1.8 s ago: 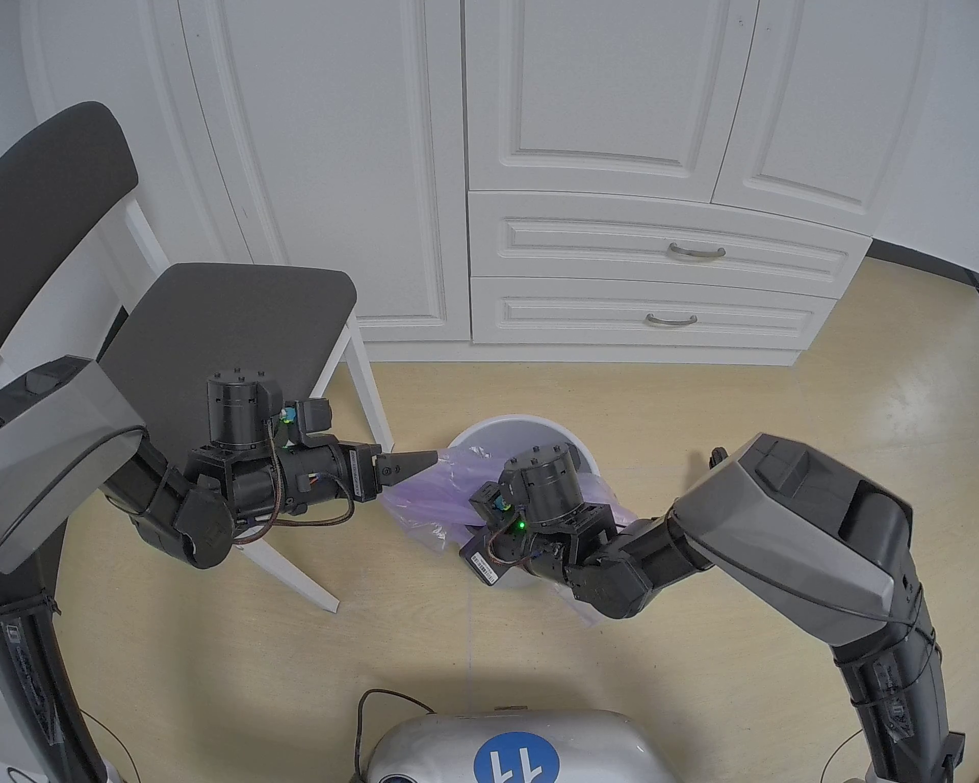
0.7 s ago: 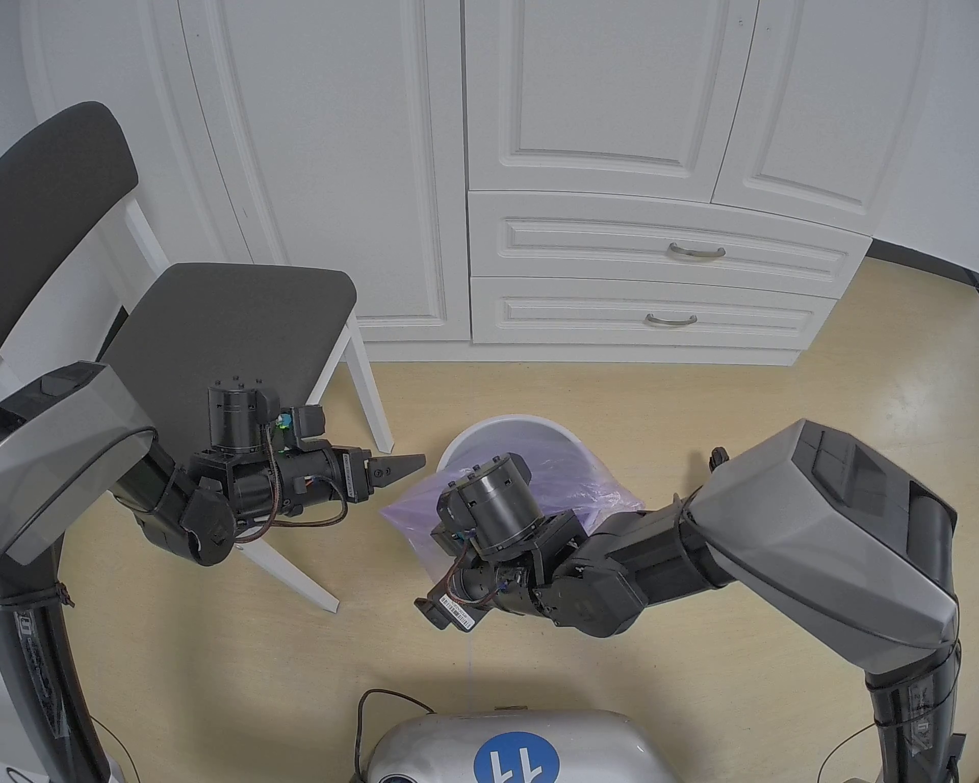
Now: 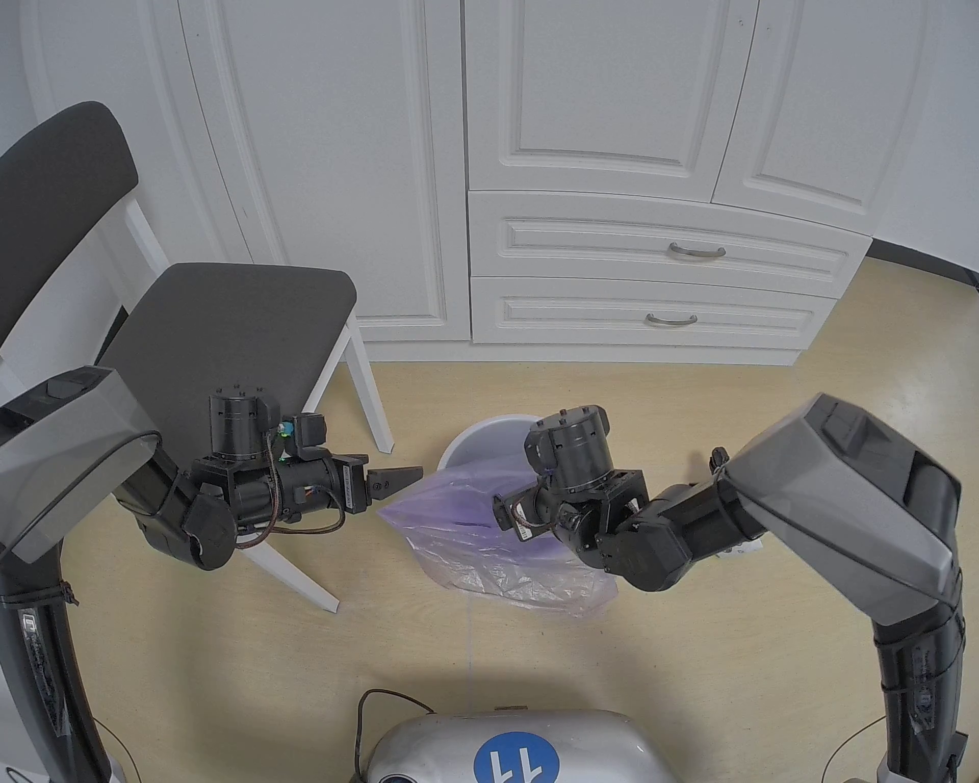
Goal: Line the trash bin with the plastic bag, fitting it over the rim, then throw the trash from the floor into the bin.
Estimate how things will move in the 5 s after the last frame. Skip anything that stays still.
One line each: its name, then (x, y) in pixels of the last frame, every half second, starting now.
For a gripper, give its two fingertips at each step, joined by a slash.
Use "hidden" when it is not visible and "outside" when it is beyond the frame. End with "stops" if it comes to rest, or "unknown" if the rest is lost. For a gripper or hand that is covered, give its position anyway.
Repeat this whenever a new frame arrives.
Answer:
purple plastic bag: (502, 532) (516, 532) (516, 535) (516, 529) (523, 514) stops
robot's left gripper: (367, 459)/(420, 470) (366, 460)/(419, 475) (373, 466)/(426, 487) (370, 469)/(423, 491) (367, 466)/(420, 488) (364, 464)/(417, 485) (361, 462)/(413, 483) (363, 471)/(414, 491) (364, 472)/(417, 493) (360, 454)/(424, 476) (356, 449)/(423, 472)
robot's right gripper: (500, 498)/(571, 465) (513, 566)/(576, 526) (491, 527)/(555, 484) (510, 477)/(570, 445) (523, 387)/(590, 370) (502, 443)/(570, 417) (497, 546)/(557, 508) (491, 552)/(552, 512) (510, 512)/(582, 475) (540, 464)/(606, 434) (543, 503)/(596, 468)

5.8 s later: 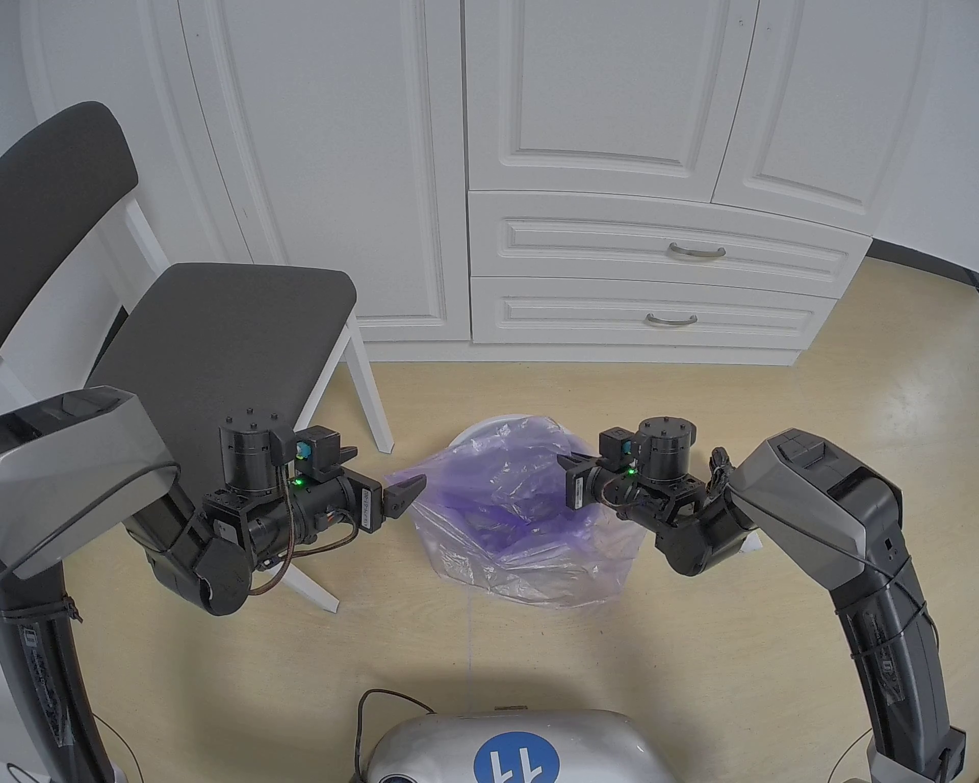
purple plastic bag: (520, 514) (517, 502) (514, 489) (524, 488) (528, 488) (528, 489) (524, 492) (520, 496) (520, 499) (513, 504) (506, 509)
robot's left gripper: (356, 452)/(422, 478) (359, 456)/(425, 482) (368, 464)/(433, 493) (384, 463)/(453, 478) (385, 465)/(452, 458) (362, 453)/(423, 435) (363, 456)/(421, 436) (352, 484)/(410, 467) (355, 486)/(420, 478) (359, 512)/(426, 520) (358, 532)/(424, 550)
robot's right gripper: (559, 457)/(562, 456) (545, 385)/(548, 385) (521, 369)/(575, 369) (532, 414)/(592, 406) (584, 413)/(642, 409) (600, 432)/(654, 429) (597, 449)/(649, 446) (600, 465)/(652, 462) (600, 434)/(657, 432) (555, 484)/(618, 467) (563, 563)/(619, 522)

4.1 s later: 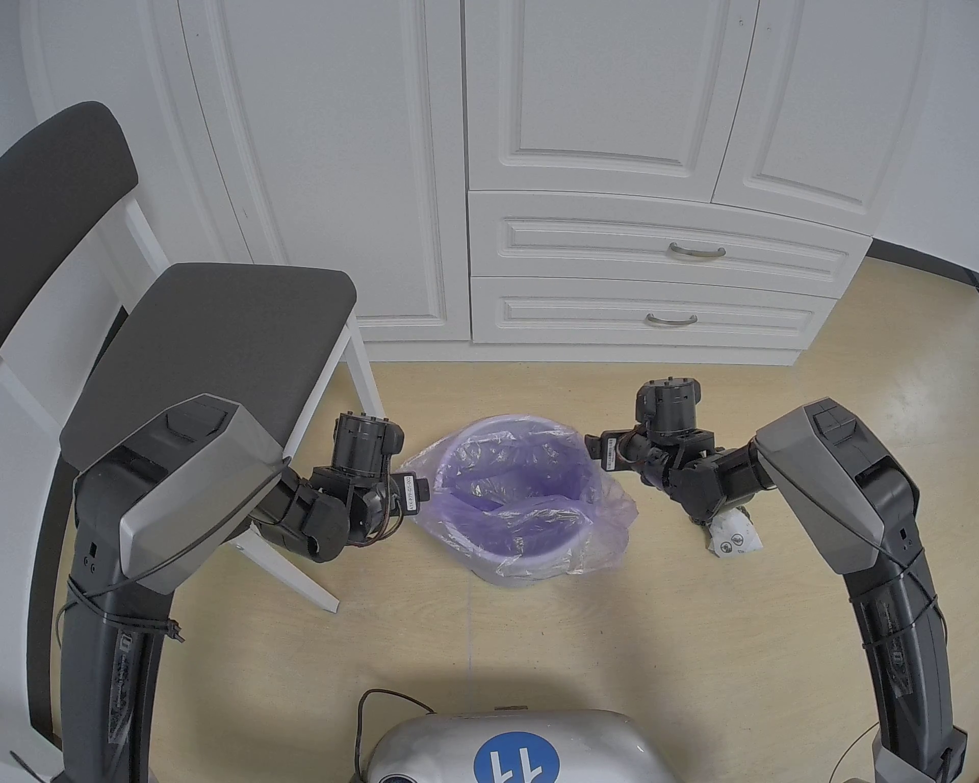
robot's left gripper: (355, 487)/(422, 483) (359, 519)/(426, 530) (358, 533)/(424, 552) (359, 536)/(423, 550) (356, 534)/(418, 537) (363, 552)/(425, 565) (354, 516)/(418, 533) (364, 502)/(423, 508) (364, 498)/(420, 504) stops
robot's right gripper: (589, 440)/(648, 436) (555, 504)/(617, 482) (566, 568)/(621, 526) (583, 560)/(636, 524) (601, 547)/(653, 517) (615, 511)/(668, 490) (602, 518)/(653, 505) (618, 495)/(670, 483) (609, 441)/(660, 444) (638, 477)/(686, 473) (622, 425)/(665, 439)

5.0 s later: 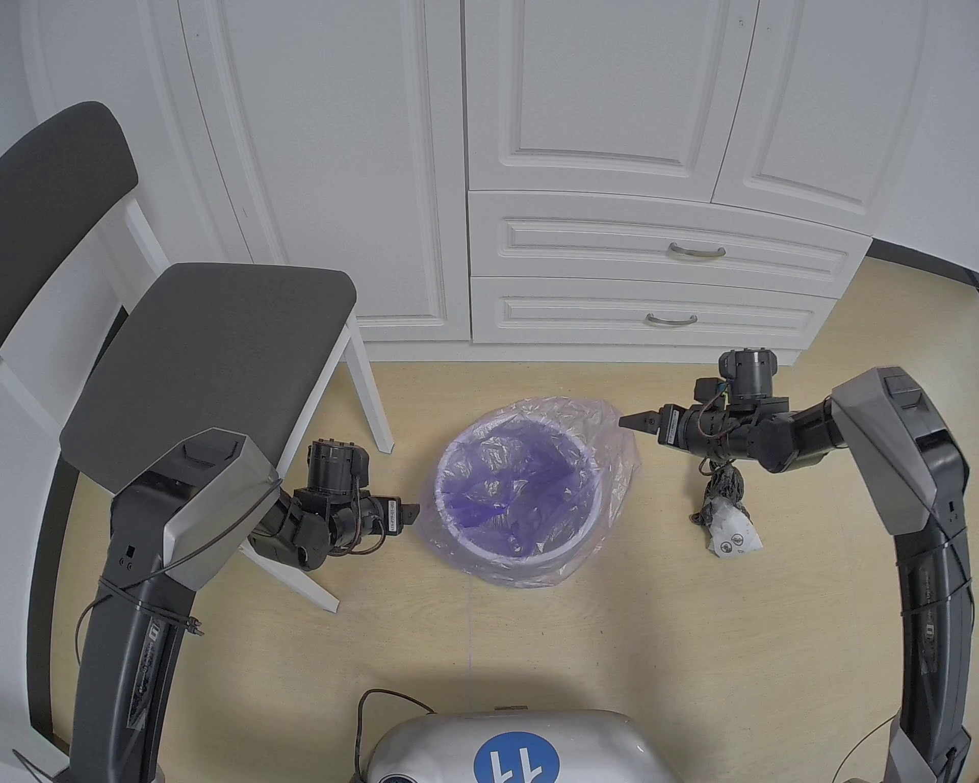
robot's left gripper: (358, 503)/(416, 506) (358, 500)/(416, 503) (360, 504)/(416, 510) (358, 490)/(414, 494) (350, 487)/(407, 492) (357, 433)/(420, 449) (364, 425)/(429, 442) (361, 429)/(427, 445) (355, 432)/(421, 447) (355, 439)/(421, 454) (373, 450)/(444, 473)
robot's right gripper: (622, 425)/(665, 439) (599, 508)/(644, 511) (602, 530)/(648, 531) (603, 530)/(649, 532) (605, 530)/(652, 531) (613, 523)/(660, 525) (613, 502)/(660, 502) (610, 511)/(652, 506) (597, 511)/(642, 514) (604, 510)/(650, 512) (658, 512)/(704, 499)

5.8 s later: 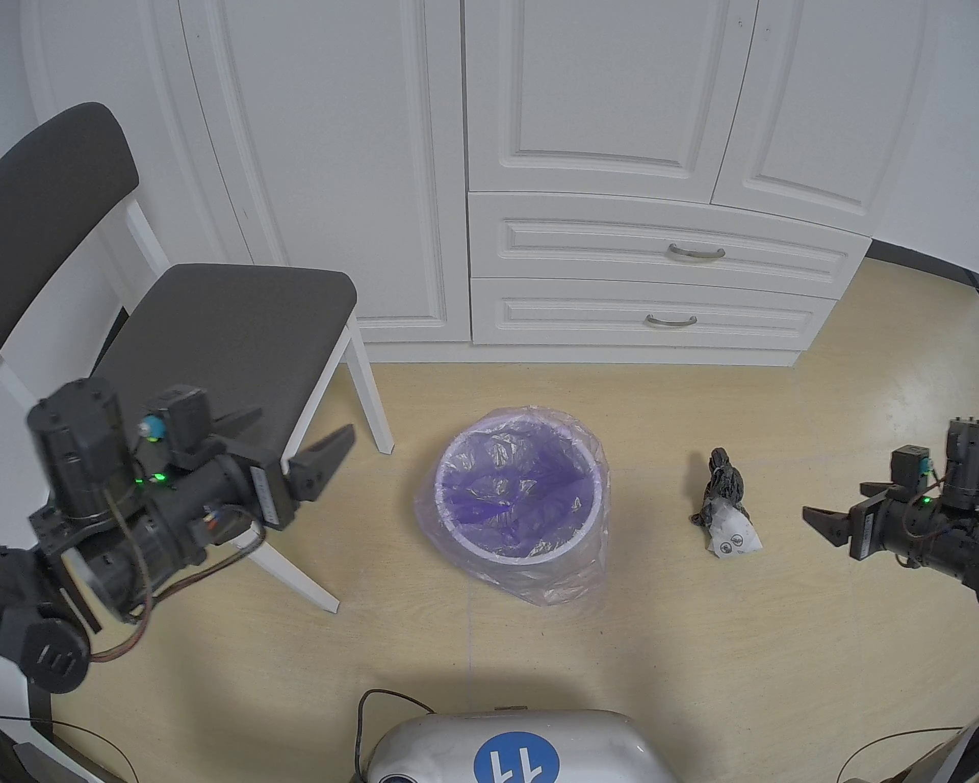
purple plastic bag: (516, 503) (516, 503) (516, 503) (516, 486) (516, 480) (516, 485) (517, 494) (517, 502) (517, 509) stops
black cable bundle in white wrapper: (727, 506) (727, 506) (727, 506) (723, 493) (722, 488) (722, 491) (723, 498) (724, 496) (726, 490) (733, 470) (697, 405)
robot's left gripper: (254, 411)/(343, 429) (113, 354)/(185, 351) (101, 314)/(163, 305) (121, 317)/(188, 315) (111, 315)/(181, 315) (75, 277)/(144, 272) (68, 271)/(135, 264) (69, 275)/(137, 270) (67, 275)/(135, 270) (72, 279)/(140, 277) (74, 282)/(142, 282)
robot's right gripper: (808, 512)/(862, 489) (879, 468)/(932, 438) (832, 471)/(885, 461) (769, 451)/(824, 457) (731, 427)/(780, 436) (717, 479)/(758, 491) (708, 486)/(748, 500) (707, 495)/(747, 508) (727, 500)/(734, 502) (746, 475)/(748, 475) (739, 403)/(741, 404)

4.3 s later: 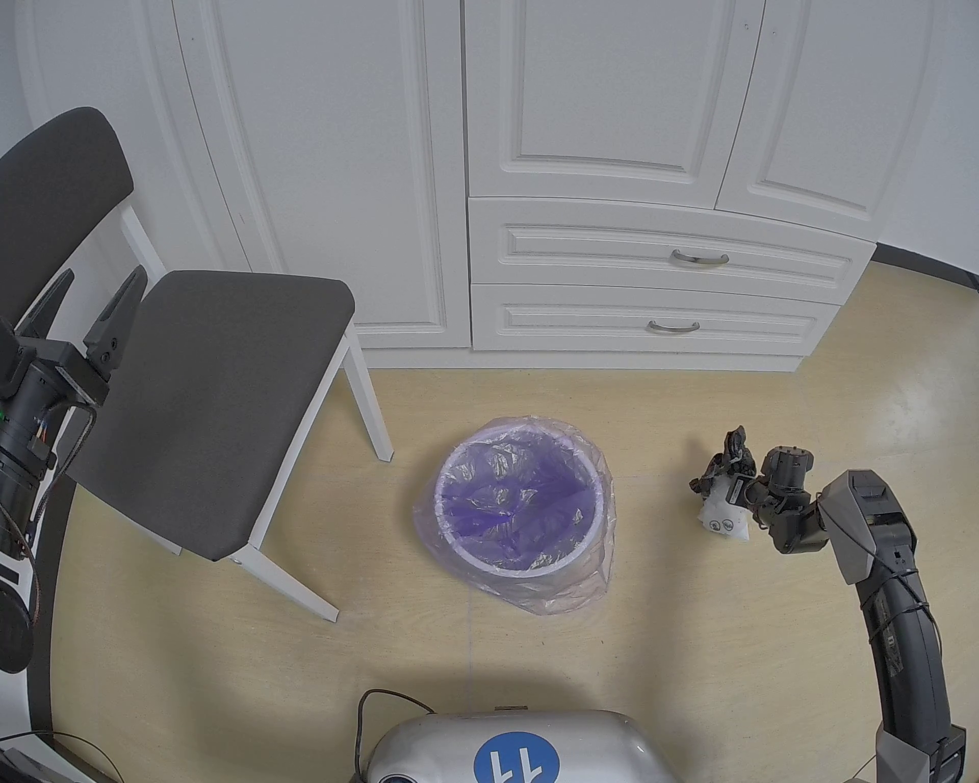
black cable bundle in white wrapper: (727, 486) (725, 438) (642, 380) (534, 423) (526, 456) (519, 489) (523, 497) (512, 488) (516, 495) (513, 504) (512, 505)
robot's left gripper: (69, 277)/(137, 273) (74, 281)/(142, 281) (72, 281)/(140, 281) (70, 279)/(138, 279) (70, 280)/(138, 281) (73, 283)/(140, 284) (74, 284)/(142, 285) (84, 291)/(154, 295) (86, 295)/(157, 302) (95, 300)/(167, 310) (123, 316)/(199, 336)
robot's right gripper: (741, 481)/(743, 481) (752, 432)/(755, 432) (661, 351)/(664, 352) (541, 426)/(544, 426) (519, 478)/(522, 478) (538, 498)/(541, 498) (539, 506)/(542, 506) (526, 490)/(528, 490) (506, 486)/(560, 489) (520, 464)/(576, 466) (620, 468)/(677, 465)

